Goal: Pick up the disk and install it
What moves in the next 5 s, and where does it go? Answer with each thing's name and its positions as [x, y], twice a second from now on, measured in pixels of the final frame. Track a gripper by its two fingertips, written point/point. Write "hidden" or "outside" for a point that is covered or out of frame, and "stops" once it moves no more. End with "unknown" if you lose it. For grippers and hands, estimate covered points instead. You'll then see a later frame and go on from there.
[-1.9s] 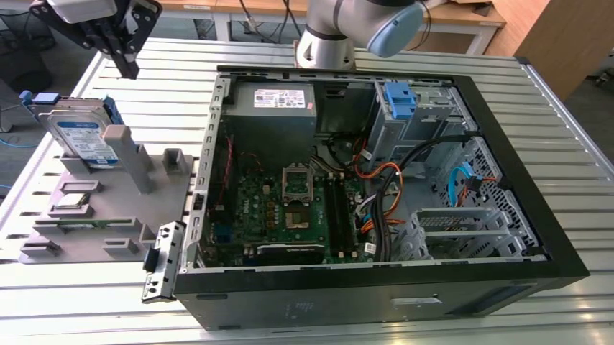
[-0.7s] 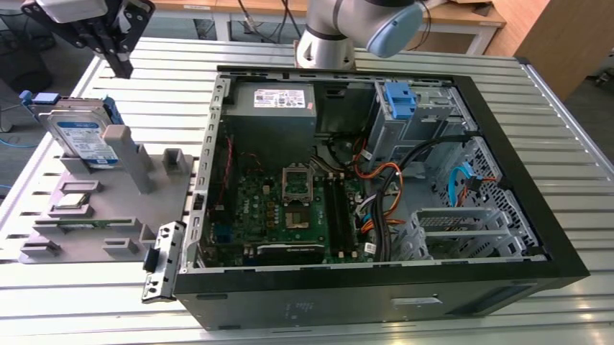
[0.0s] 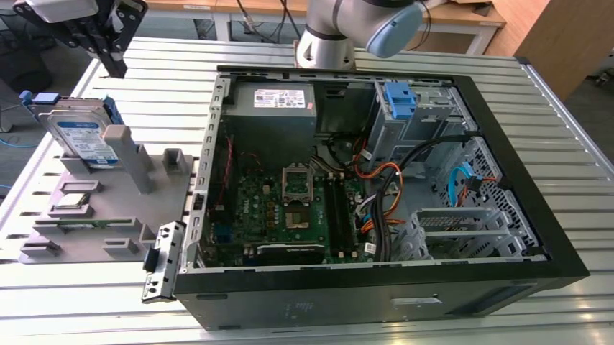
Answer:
gripper: [123, 78]/[122, 78] [118, 77]/[118, 77] [114, 77]/[113, 77] [109, 77]/[109, 77] [106, 77]/[105, 77] [102, 76]/[102, 76] [98, 76]/[98, 76] [94, 76]/[93, 76] [89, 76]/[89, 76] [85, 76]/[85, 75] [83, 75]/[83, 75]

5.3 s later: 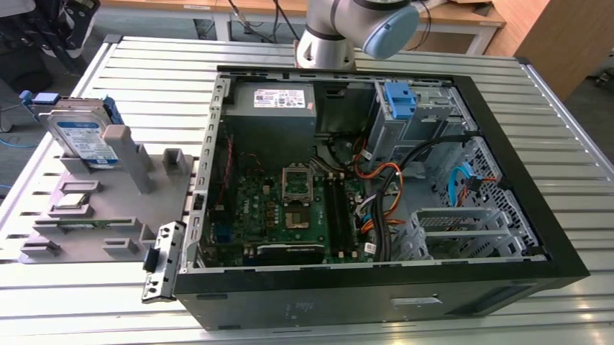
gripper: [83, 75]/[83, 75] [80, 76]/[79, 76] [75, 76]/[75, 76] [75, 76]/[74, 76] [71, 77]/[71, 77] [69, 78]/[69, 78] [66, 80]/[65, 80] [61, 83]/[60, 83] [60, 87]/[59, 87] stops

